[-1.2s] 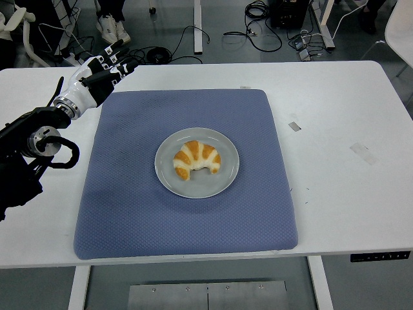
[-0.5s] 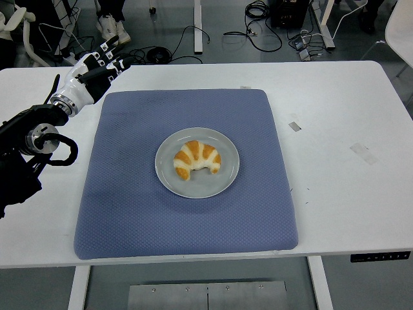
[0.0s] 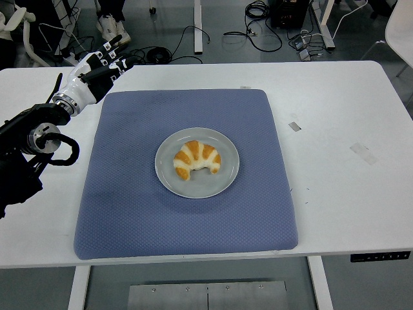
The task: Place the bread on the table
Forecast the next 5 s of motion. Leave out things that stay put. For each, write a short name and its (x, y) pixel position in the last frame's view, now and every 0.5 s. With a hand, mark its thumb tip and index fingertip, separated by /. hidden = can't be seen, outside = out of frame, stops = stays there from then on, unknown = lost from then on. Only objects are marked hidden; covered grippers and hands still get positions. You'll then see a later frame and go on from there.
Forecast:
black and white robot hand: (137, 58)/(121, 36) (138, 55)/(123, 31) (138, 52)/(124, 24) (145, 70)/(137, 37) (164, 120)/(172, 75) (159, 131)/(175, 85) (174, 143)/(195, 98) (183, 161)/(206, 119) (192, 170)/(218, 129) (191, 172)/(215, 134) (194, 173)/(217, 139)

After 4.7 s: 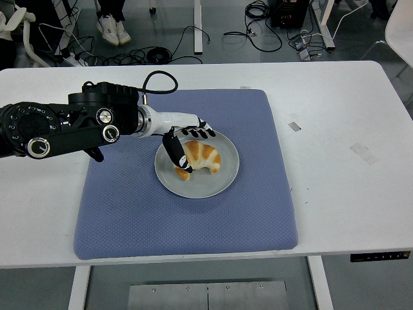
croissant bread: (197, 159) (197, 159) (187, 141) (167, 126) (135, 117) (127, 124) (129, 129) (135, 126) stops
black and white robot hand: (192, 172)/(215, 136) (195, 173)/(218, 142) (191, 147)/(208, 127) (174, 126)/(187, 114) (141, 116)/(153, 105) (133, 121)/(143, 110) (135, 127)/(145, 116) (144, 128)/(155, 95) (150, 103)/(149, 55) (153, 81)/(144, 38) (149, 61)/(135, 26)

